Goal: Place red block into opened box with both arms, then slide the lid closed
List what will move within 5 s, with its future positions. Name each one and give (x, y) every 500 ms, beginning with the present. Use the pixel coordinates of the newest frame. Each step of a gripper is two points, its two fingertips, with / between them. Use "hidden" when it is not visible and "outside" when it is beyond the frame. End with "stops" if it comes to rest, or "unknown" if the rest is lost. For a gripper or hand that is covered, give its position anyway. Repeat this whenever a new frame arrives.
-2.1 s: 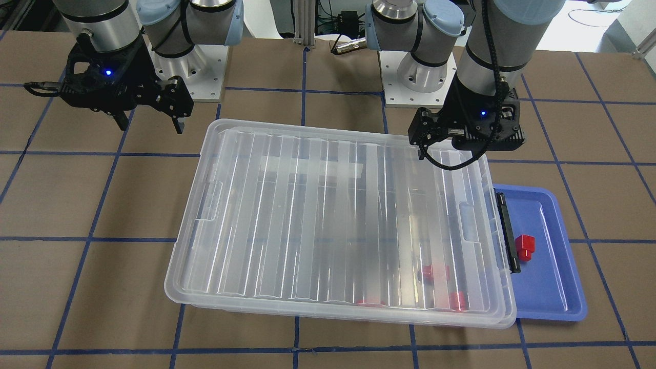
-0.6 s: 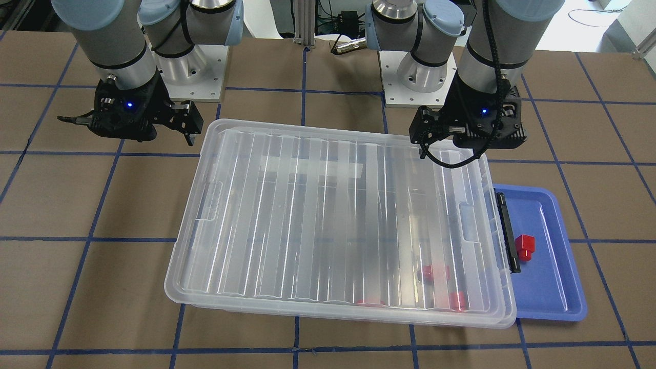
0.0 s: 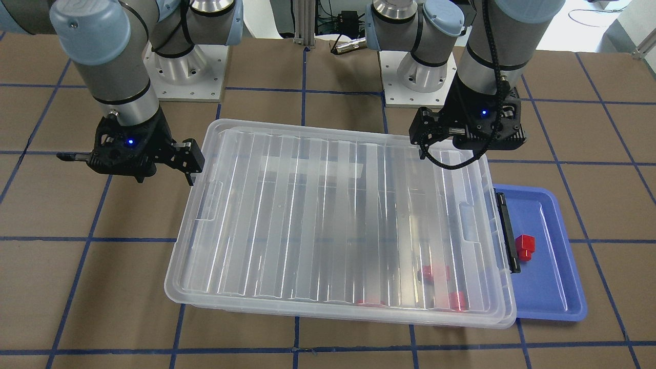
clear plastic lid: (341, 220) (341, 220) (341, 220) (335, 219) (319, 218) (301, 216) (284, 215) (266, 213) (251, 212) (236, 211) (234, 211)
robot's left gripper: (468, 156)/(420, 156) (468, 156)/(420, 156) (478, 154)/(429, 154) (534, 166)/(488, 163) (575, 188)/(532, 180) (582, 215)/(542, 204) (562, 239)/(526, 226) (540, 245)/(507, 232) (532, 248)/(501, 237) (527, 248)/(504, 240) (525, 245)/(512, 241)
robot's right gripper: (189, 178)/(142, 175) (194, 188)/(149, 186) (199, 192)/(155, 190) (194, 195)/(150, 193) (177, 197)/(133, 195) (162, 196)/(116, 196) (146, 195)/(99, 196) (129, 194)/(82, 195) (113, 193)/(65, 194) (98, 192)/(49, 193) (96, 191)/(48, 192)

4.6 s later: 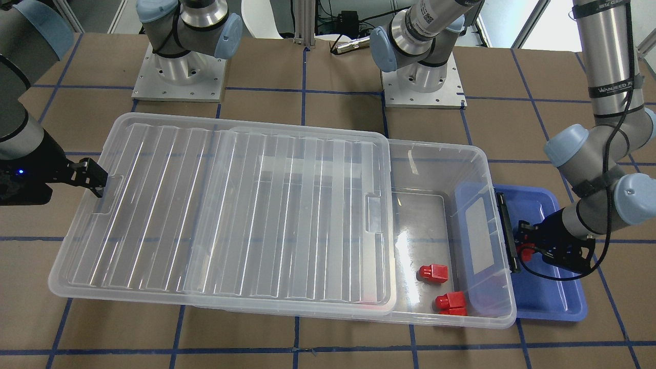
red block: (526, 248) (531, 235) (535, 222) (540, 210) (503, 200) (459, 207) (437, 212) (430, 217) (427, 222) (425, 226) (424, 229)
robot's left gripper: (525, 247)/(506, 241) (526, 245)/(513, 241) (543, 232)/(529, 228) (541, 211)/(524, 206) (487, 198)/(470, 195) (450, 205)/(434, 203) (438, 210)/(423, 208) (430, 214)/(416, 212) (427, 219)/(414, 217) (425, 223)/(412, 221) (424, 225)/(411, 224)
robot's right gripper: (97, 192)/(49, 193) (96, 190)/(48, 191) (81, 181)/(28, 182) (62, 161)/(4, 161) (64, 159)/(5, 158) (64, 154)/(6, 152) stops

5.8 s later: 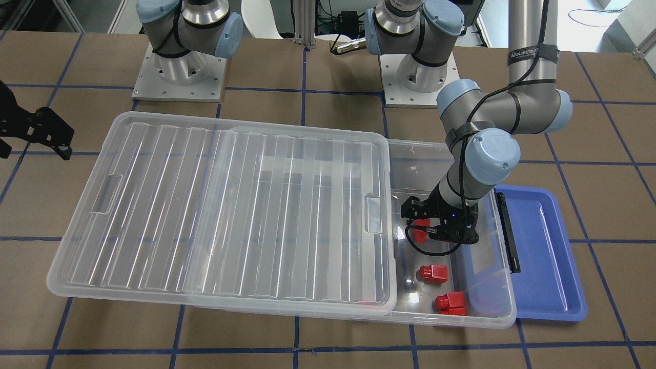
clear plastic lid: (234, 211) (234, 211) (234, 211) (234, 211) (234, 211) (235, 211) (259, 215) (283, 219) (299, 220) (307, 219) (316, 218)
robot's left gripper: (439, 225)/(406, 220) (452, 202)/(413, 200) (468, 168)/(421, 165) (465, 152)/(416, 150) stops
robot's right gripper: (66, 155)/(9, 153) (66, 155)/(9, 153) (68, 159)/(12, 157) (71, 172)/(21, 169) (72, 174)/(24, 169) (82, 178)/(35, 174) (95, 184)/(49, 180) (123, 195)/(77, 190) (154, 204)/(109, 198) (161, 204)/(116, 199) (164, 205)/(119, 200)

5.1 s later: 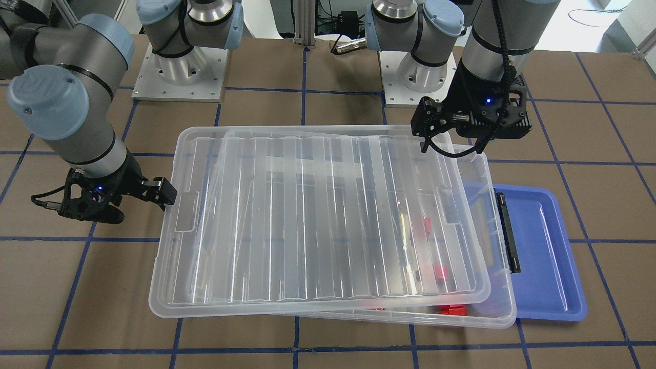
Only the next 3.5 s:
robot's right gripper: (164, 205)/(119, 200) (165, 207)/(121, 201) (167, 207)/(124, 201) (159, 207)/(113, 200) (150, 196)/(102, 189) (174, 181)/(124, 173) (213, 170)/(164, 162) (217, 166)/(169, 158)

